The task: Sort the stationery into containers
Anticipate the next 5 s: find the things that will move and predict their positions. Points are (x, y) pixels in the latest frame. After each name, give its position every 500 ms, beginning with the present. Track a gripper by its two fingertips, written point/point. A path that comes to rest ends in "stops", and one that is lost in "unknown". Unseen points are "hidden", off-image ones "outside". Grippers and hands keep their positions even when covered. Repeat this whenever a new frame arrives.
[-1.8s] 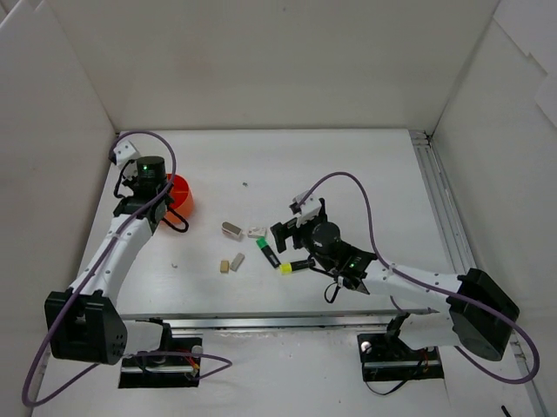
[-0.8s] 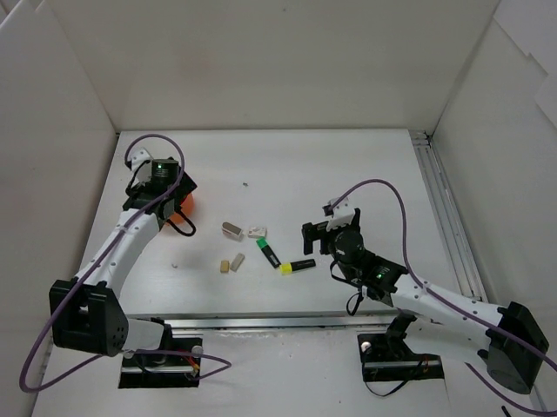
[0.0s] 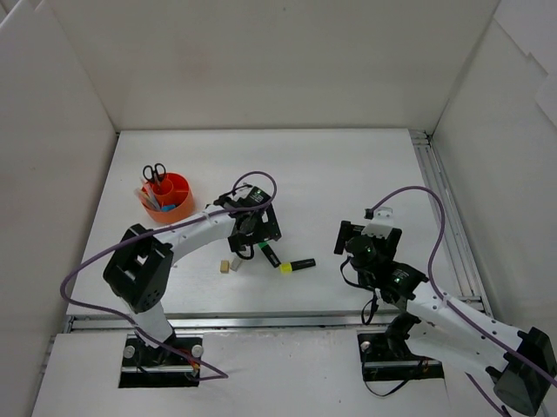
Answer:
robot's left gripper: (247, 249)/(274, 240) (252, 249)/(269, 242) (252, 245)/(256, 243) (211, 191)/(216, 189) (157, 167)/(163, 165) (182, 165)/(187, 166) (185, 173)/(190, 174) (184, 173)/(189, 174) (175, 177)/(181, 178) (165, 185)/(176, 186) (153, 183)/(177, 181)
robot's right gripper: (344, 235)/(375, 241) (347, 236)/(378, 242) (348, 236)/(379, 243) (346, 234)/(377, 240) (343, 230)/(374, 236) (341, 231)/(372, 235) (340, 228)/(371, 233) (342, 227)/(372, 232) (342, 226)/(372, 231) (343, 223)/(373, 229) (344, 221)/(375, 227)

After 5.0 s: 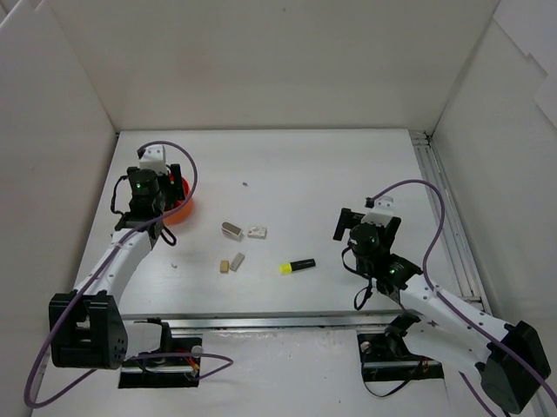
yellow highlighter: (298, 266) (298, 266) (298, 266) (298, 266) (298, 266) (297, 257) (290, 239) hidden (275, 213) (272, 210) (220, 195)
robot's left gripper: (154, 183)/(176, 182) (166, 181)/(174, 180) (162, 187)/(164, 187) (195, 189)/(226, 192) (202, 230)/(231, 234) (199, 230)/(229, 233) (208, 217)/(237, 221) (249, 206)/(271, 210) (268, 208)/(270, 209) (270, 208)/(272, 208) (219, 186)/(221, 186)
robot's right gripper: (344, 221)/(375, 227) (346, 221)/(377, 228) (346, 222)/(377, 228) (322, 244)/(350, 235) (302, 271)/(313, 246) (300, 265)/(302, 256) (303, 260)/(305, 255) (275, 230)/(278, 225) (270, 222)/(274, 217) (271, 220)/(275, 216) (268, 226)/(289, 204)

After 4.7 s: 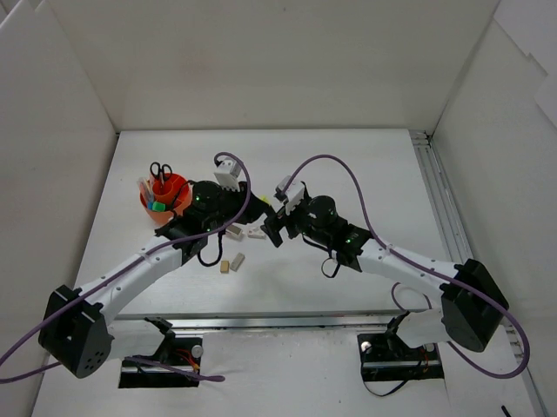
green highlighter: (163, 208) hidden hidden (171, 205) (174, 203) (176, 201) hidden hidden hidden hidden hidden
yellow highlighter: (270, 208) (204, 190) hidden hidden hidden hidden hidden hidden hidden (164, 204) (164, 204)
robot's left gripper: (264, 204)/(266, 204) (176, 189)/(178, 188) (146, 202)/(148, 201) (150, 196)/(152, 194) (174, 179)/(176, 178) (174, 173)/(176, 172) (172, 186)/(174, 185) (153, 195)/(183, 187) (191, 210)/(220, 206) (219, 225)/(245, 221) (224, 235)/(238, 230)
robot's right gripper: (261, 227)/(281, 206) (280, 222)/(304, 202) (291, 221)/(316, 204) (298, 219)/(325, 203) (302, 216)/(329, 202) (303, 218)/(330, 204) (304, 218)/(330, 204) (304, 220)/(330, 206) (310, 228)/(336, 214) (316, 232)/(342, 220) (321, 231)/(349, 220)

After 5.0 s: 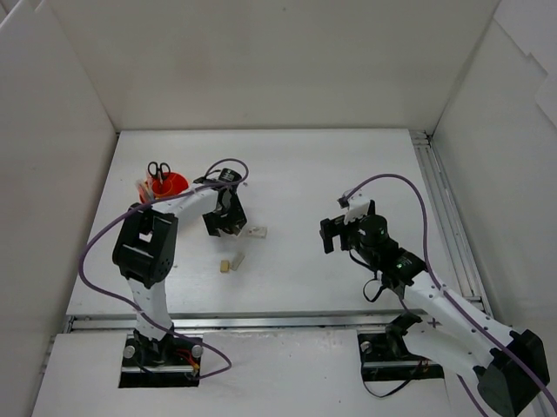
small stapler: (232, 230) (229, 225) hidden hidden (178, 184) hidden hidden (177, 191) stops
black-handled scissors: (159, 176) (159, 176) hidden hidden hidden hidden (144, 182) stops
robot's left gripper: (223, 235)/(239, 229) (228, 229)/(233, 227) (186, 175)/(192, 174) (180, 179)/(186, 179) (178, 181)/(183, 181) (172, 180)/(188, 180) (186, 181)/(210, 181) (232, 248)/(257, 253) (251, 237)/(278, 230) (250, 240)/(272, 229) (254, 231)/(260, 227)
robot's right gripper: (321, 231)/(349, 220) (322, 231)/(350, 220) (322, 231)/(350, 220) (324, 233)/(352, 221) (325, 233)/(353, 221) (325, 234)/(353, 222) (327, 232)/(355, 220) (331, 231)/(361, 224) (337, 229)/(367, 224) (340, 229)/(371, 224) (342, 229)/(372, 225)

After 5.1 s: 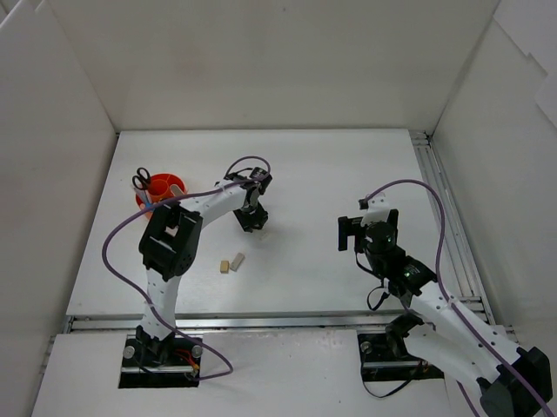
white staple box: (257, 232) (240, 207) hidden hidden (176, 184) (177, 188) hidden hidden (174, 188) stops
robot's left gripper: (254, 230)/(259, 227) (232, 202)/(238, 200) (177, 170)/(184, 169) (168, 178)/(175, 178) (168, 178)/(174, 177) (166, 179)/(182, 178) (174, 193)/(189, 192) (181, 198)/(201, 197) (197, 252)/(228, 251) (208, 270)/(232, 269) (222, 270)/(231, 269)

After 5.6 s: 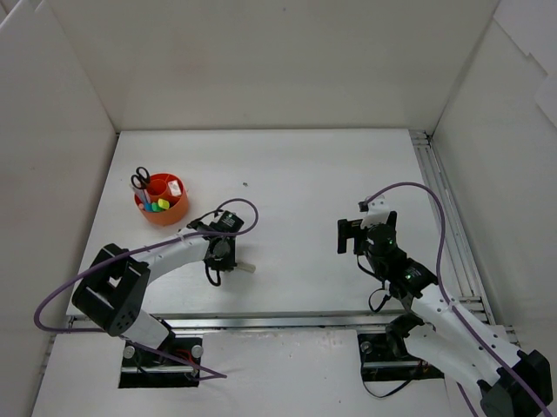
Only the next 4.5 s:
tan eraser: hidden (229, 262) (229, 264) (231, 256) (234, 235) hidden hidden (158, 172) (158, 175) hidden
robot's left gripper: (226, 269)/(227, 269) (221, 261)/(233, 261) (224, 262)/(233, 262) (228, 263)/(232, 263) (225, 218)/(229, 218) (161, 147)/(165, 146) (162, 158)/(166, 160) (157, 161)/(161, 163) (158, 172)/(162, 174) (157, 173)/(164, 176)

